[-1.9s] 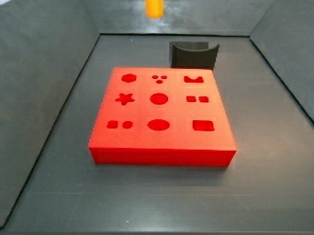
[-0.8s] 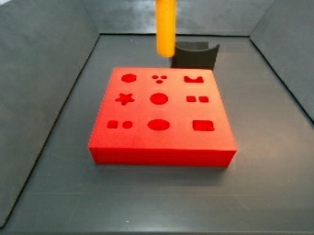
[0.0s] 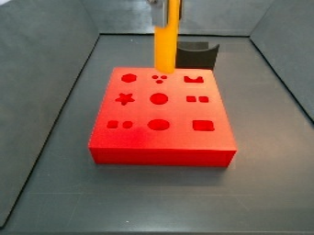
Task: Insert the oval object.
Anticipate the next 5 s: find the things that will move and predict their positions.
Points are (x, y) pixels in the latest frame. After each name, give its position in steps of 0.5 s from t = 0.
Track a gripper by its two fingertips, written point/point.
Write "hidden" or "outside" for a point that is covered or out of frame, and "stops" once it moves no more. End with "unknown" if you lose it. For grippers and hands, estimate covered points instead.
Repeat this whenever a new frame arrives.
orange oval peg: (166, 33) (162, 48) (158, 62) (166, 74) (171, 78) (167, 85) (165, 88) (167, 84) (169, 79) (173, 77) (176, 74)
gripper: (177, 16)/(157, 24) (169, 34)/(154, 44) (164, 47)/(150, 57) (172, 60)/(159, 71) (177, 64)/(165, 75) (177, 69)/(162, 79) (172, 74)/(158, 86) (174, 68)/(161, 80) (176, 63)/(163, 75) (181, 60)/(168, 72) (185, 60)/(165, 69)

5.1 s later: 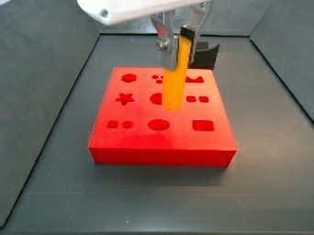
orange oval peg: (177, 73) (184, 62) (193, 53) (203, 45) (208, 42) (206, 45) (197, 55) (179, 79) (167, 87) (163, 92) (162, 98)
gripper: (187, 58)/(165, 67) (196, 49)/(168, 54) (212, 37)/(181, 39) (224, 29)/(192, 27) (222, 31)/(194, 26) (217, 34)/(196, 25) (199, 54)/(190, 42) (173, 78)/(173, 64) (155, 88)/(157, 73) (161, 87)/(162, 73) (159, 95)/(160, 81)

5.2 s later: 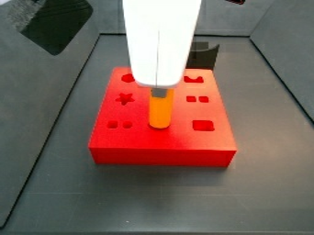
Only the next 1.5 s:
orange oval peg: (161, 100) (163, 103) (160, 103) (167, 118)
gripper: (159, 96)/(160, 82) (159, 99)/(161, 84) (157, 100)/(159, 85) (163, 111)/(165, 96)

